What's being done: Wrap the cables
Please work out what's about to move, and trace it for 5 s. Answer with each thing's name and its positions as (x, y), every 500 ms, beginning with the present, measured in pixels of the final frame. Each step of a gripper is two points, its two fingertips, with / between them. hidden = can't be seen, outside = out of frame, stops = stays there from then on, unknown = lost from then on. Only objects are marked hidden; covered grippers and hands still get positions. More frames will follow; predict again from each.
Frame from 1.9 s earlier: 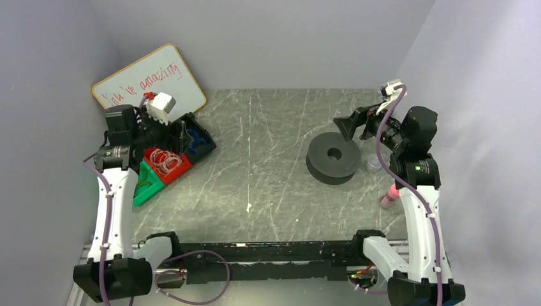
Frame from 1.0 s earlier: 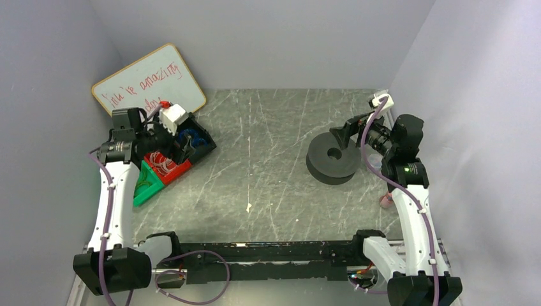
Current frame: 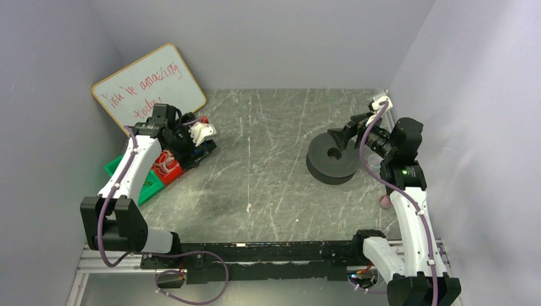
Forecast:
thin blue cable: (192, 139) hidden hidden hidden hidden hidden hidden hidden (191, 138) (207, 148) (255, 178)
robot's left gripper: (189, 148)/(198, 166) (185, 151)/(194, 170) (181, 152)/(187, 169) (181, 153)/(186, 169) (193, 142)/(197, 154) (195, 146)/(197, 153) (192, 151)/(193, 155) (196, 148)/(196, 148) (215, 120)/(215, 120) (247, 104)/(247, 104) (246, 115)/(246, 115)
robot's right gripper: (329, 129)/(350, 117) (328, 130)/(349, 118) (328, 130)/(348, 119) (328, 130)/(349, 118) (328, 130)/(349, 119) (328, 130)/(349, 119) (329, 130)/(349, 119) (328, 131)/(349, 119) (325, 134)/(344, 121) (305, 131)/(317, 115) (273, 124)/(283, 111)

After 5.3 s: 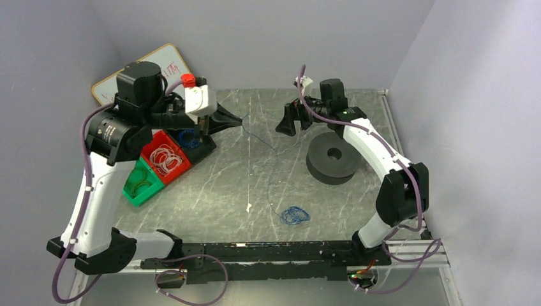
thin blue cable: (287, 199) (283, 207) (285, 216) (281, 216) (281, 216) (281, 216) (280, 212) (278, 203) (276, 195) (274, 187) (273, 183)
robot's left gripper: (242, 121)/(242, 121) (229, 133)/(230, 134) (234, 145)/(237, 169) (268, 188)/(264, 207) (265, 192)/(266, 208) (254, 202)/(256, 214) (253, 205)/(253, 205) (259, 155)/(259, 155) (269, 139)/(269, 139) (267, 147)/(267, 147) (252, 147)/(252, 147)
robot's right gripper: (276, 129)/(290, 118) (295, 143)/(310, 126) (314, 149)/(331, 133) (324, 149)/(342, 135) (325, 148)/(343, 134) (323, 148)/(341, 134) (323, 149)/(340, 135) (316, 154)/(331, 139) (296, 169)/(305, 150) (285, 180)/(289, 167) (282, 188)/(287, 173)

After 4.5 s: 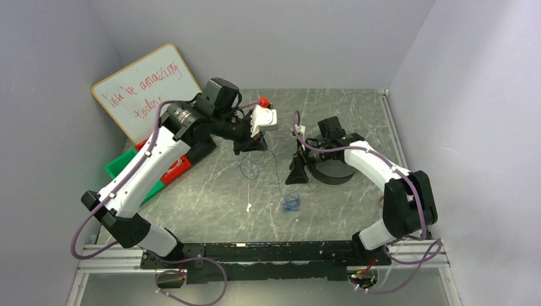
thin blue cable: (274, 186) (273, 183) (273, 179) (272, 176) (272, 173) (271, 169) (271, 166) (270, 163) (270, 159) stops
robot's left gripper: (266, 148)/(266, 148) (250, 144)/(250, 144) (246, 149)/(246, 149) (244, 147)/(244, 147) (241, 138)/(241, 138) (239, 129)/(247, 153) (254, 138)/(259, 159) (262, 142)/(265, 163) (269, 156)/(270, 162) (267, 151)/(267, 151) (262, 138)/(262, 138)
robot's right gripper: (285, 183)/(289, 169) (281, 188)/(287, 172) (271, 193)/(276, 175) (266, 189)/(266, 188) (280, 148)/(280, 148) (282, 146)/(282, 146) (283, 145)/(283, 145) (284, 149)/(284, 149) (285, 151)/(285, 151) (286, 153)/(289, 144) (284, 156)/(290, 145)

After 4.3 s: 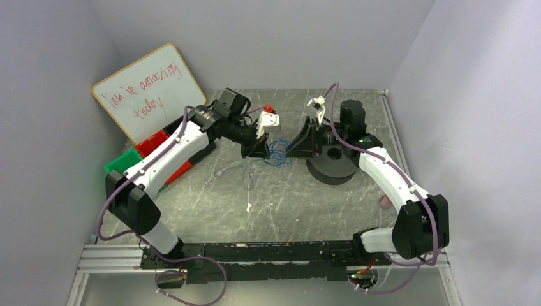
robot's left gripper: (269, 157)/(269, 157) (263, 142)/(263, 142) (261, 136)/(261, 136) (261, 137)/(261, 137) (244, 122)/(258, 137) (251, 132)/(263, 147) (254, 148)/(265, 159) (267, 151)/(267, 151) (263, 134)/(263, 134) (259, 132)/(259, 132) (260, 136)/(260, 136)
robot's right gripper: (286, 154)/(286, 149) (286, 153)/(291, 142) (273, 158)/(281, 143) (278, 142)/(278, 142) (290, 110)/(290, 110) (288, 122)/(288, 122) (290, 126)/(290, 126) (292, 126)/(292, 126) (296, 130)/(296, 130) (291, 136)/(304, 136) (274, 155)/(284, 146)

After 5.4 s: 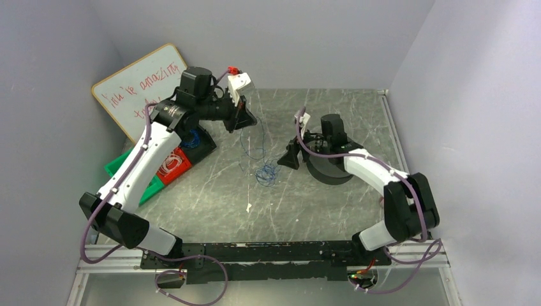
robot's left gripper: (256, 122)/(256, 122) (258, 109)/(258, 109) (257, 105)/(257, 105) (257, 105)/(257, 105) (251, 99)/(251, 99) (214, 86)/(214, 86) (169, 83)/(169, 83) (174, 102)/(183, 106) (220, 116)/(229, 136) (278, 143)/(280, 161) (288, 153)/(287, 162)
robot's right gripper: (277, 162)/(285, 149) (280, 156)/(286, 147) (282, 150)/(285, 144) (273, 165)/(269, 157) (283, 138)/(283, 138) (351, 110)/(351, 110) (387, 114)/(387, 114) (374, 109)/(374, 109) (311, 125)/(311, 125) (308, 137)/(308, 137) (308, 137)/(308, 137)

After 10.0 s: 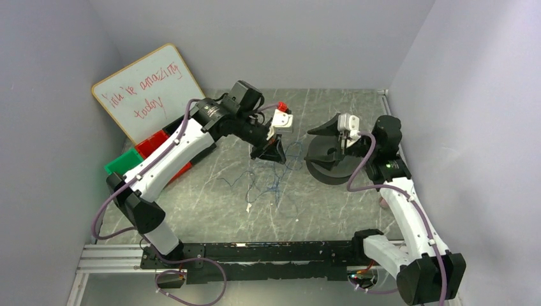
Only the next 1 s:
thin blue cable: (267, 176) (266, 184) (265, 188)
robot's right gripper: (304, 157)/(308, 133) (299, 169)/(297, 146) (286, 164)/(285, 151)

